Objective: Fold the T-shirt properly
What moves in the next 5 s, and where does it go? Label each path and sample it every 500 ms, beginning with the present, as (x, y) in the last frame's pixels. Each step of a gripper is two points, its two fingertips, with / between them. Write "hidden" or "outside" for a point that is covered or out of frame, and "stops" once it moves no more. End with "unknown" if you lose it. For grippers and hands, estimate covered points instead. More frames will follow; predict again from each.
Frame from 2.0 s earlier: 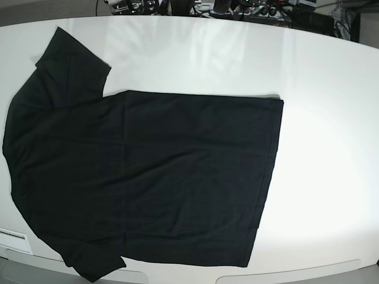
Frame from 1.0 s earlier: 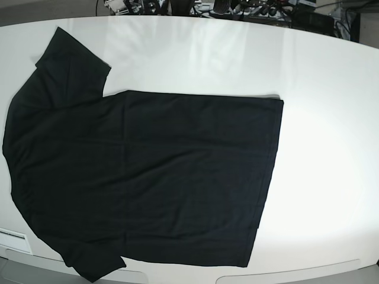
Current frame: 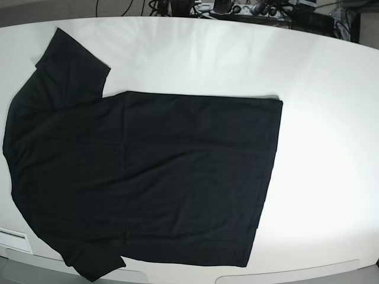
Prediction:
black T-shirt: (131, 166) (131, 166) (131, 166) (131, 166) (131, 166) (131, 166) (131, 167) (131, 167) (135, 163) (144, 150) (147, 130)
robot's left gripper: outside (297, 17)/(296, 16) (295, 76)/(294, 76) (294, 104)/(293, 85) (266, 111)/(268, 94) (260, 105)/(260, 103) (261, 105)/(261, 103) (262, 105)/(262, 103) (263, 105)/(263, 104) (283, 98)/(284, 96) (285, 66)/(286, 65)
robot's right gripper: outside outside (75, 38)/(74, 39) (78, 64)/(77, 65) (78, 64)/(77, 64) (79, 79)/(58, 89) (61, 73)/(43, 82) (58, 80)/(41, 87) (46, 84)/(45, 85) (53, 75)/(52, 76) (49, 40)/(47, 41)

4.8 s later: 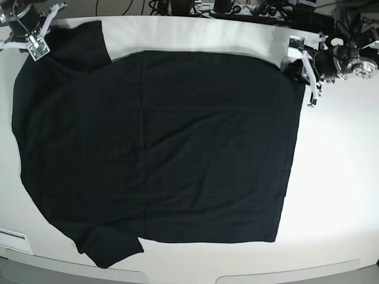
black T-shirt: (147, 140) (147, 116) (143, 138) (140, 151) (140, 153) (139, 154) (139, 154) (139, 154) (137, 146) (137, 121) (139, 96)
robot's left gripper: (285, 79)/(285, 78) (286, 45)/(286, 44) (282, 104)/(282, 103) (285, 142)/(285, 141) (279, 139)/(278, 138) (280, 152)/(279, 151) (294, 169)/(294, 169) (261, 150)/(261, 149) (256, 130)/(256, 129) (260, 96)/(260, 96) (270, 74)/(270, 73)
robot's right gripper: (49, 54)/(47, 56) (47, 23)/(45, 24) (30, 65)/(28, 66) (25, 116)/(23, 117) (25, 125)/(23, 126) (26, 136)/(25, 137) (28, 143)/(27, 143) (62, 121)/(61, 122) (64, 101)/(63, 101) (53, 75)/(52, 75) (55, 46)/(55, 46)

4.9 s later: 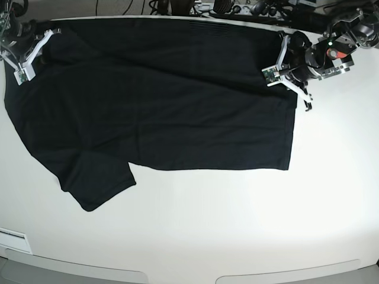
black T-shirt: (139, 96) (139, 92) (140, 88) (140, 88) (140, 88) (140, 88) (140, 88) (140, 88) (142, 88) (145, 94) (151, 111)
robot's left gripper: (268, 75)/(268, 74) (271, 75)/(270, 74) (295, 144)/(294, 143) (326, 190)/(326, 190) (297, 163)/(285, 164) (267, 151)/(267, 151) (266, 154)/(266, 154) (266, 153)/(265, 153) (266, 153)/(265, 153) (273, 171)/(272, 171) (271, 182)/(270, 181)
robot's right gripper: (54, 51)/(54, 52) (54, 44)/(54, 44) (39, 78)/(28, 84) (39, 77)/(27, 82) (38, 79)/(26, 84) (37, 104)/(23, 110) (24, 166)/(11, 165) (36, 168)/(33, 159) (78, 172)/(71, 167) (73, 186)/(72, 185) (53, 191)/(53, 191)

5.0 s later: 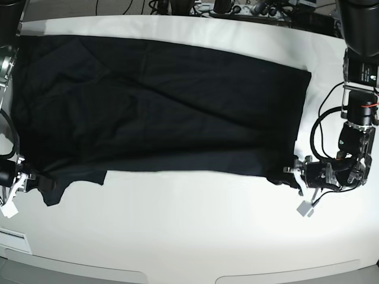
black T-shirt: (151, 111) (156, 106) (159, 103) (156, 97) (153, 92) (152, 90) (151, 89) stops
robot's left gripper: (271, 182)/(270, 181) (263, 183)/(262, 183) (279, 182)/(278, 181) (282, 165)/(282, 164) (289, 144)/(289, 144) (286, 115)/(280, 105) (286, 113)/(279, 102) (285, 116)/(277, 105) (284, 117)/(277, 106) (284, 119)/(277, 108) (292, 123)/(284, 112)
robot's right gripper: (53, 191)/(53, 191) (57, 148)/(56, 149) (51, 140)/(50, 141) (53, 142)/(52, 142) (54, 122)/(53, 123) (59, 119)/(51, 125) (56, 128)/(45, 134) (68, 121)/(68, 122) (95, 87)/(94, 88) (71, 68)/(70, 69) (81, 54)/(72, 66)

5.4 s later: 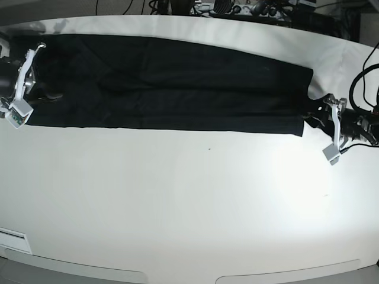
black T-shirt: (152, 86) (152, 86) (139, 90) (126, 93) (123, 93) (123, 93) (123, 93) (123, 93) (123, 93) (130, 96) (150, 93)
robot's left gripper: (306, 124)/(298, 113) (327, 158)/(318, 149) (325, 149)/(316, 141) (303, 130)/(294, 126) (287, 115)/(278, 114) (268, 107)/(259, 106) (264, 113)/(253, 113) (249, 112)/(238, 111) (237, 108)/(236, 108) (250, 121)/(249, 121) (270, 122)/(269, 122)
robot's right gripper: (67, 93)/(66, 95) (77, 89)/(77, 89) (46, 94)/(45, 94) (45, 103)/(26, 104) (32, 107)/(14, 107) (32, 107)/(14, 107) (32, 107)/(14, 107) (32, 107)/(14, 108) (32, 109)/(14, 110) (40, 118)/(39, 119) (47, 99)/(47, 99)

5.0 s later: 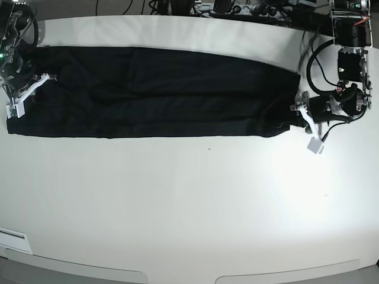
black T-shirt: (150, 93) (137, 93) (124, 93) (111, 93) (111, 93) (111, 93) (111, 92) (115, 90) (124, 90) (129, 91) (146, 98)
robot's left gripper: (270, 122)/(269, 122) (233, 129)/(233, 129) (200, 129)/(200, 128) (164, 116)/(163, 115) (144, 120)/(136, 107) (190, 126)/(190, 126) (132, 67)/(132, 67) (160, 102)/(160, 102) (162, 90)/(161, 89) (189, 95)/(189, 94) (216, 105)/(216, 105)
robot's right gripper: (47, 99)/(47, 99) (51, 97)/(51, 98) (52, 96)/(51, 96) (52, 96)/(52, 96) (58, 94)/(50, 95) (59, 94)/(51, 95) (59, 96)/(51, 98) (60, 95)/(52, 97) (70, 99)/(63, 101) (29, 127)/(12, 126) (44, 100)/(32, 96)

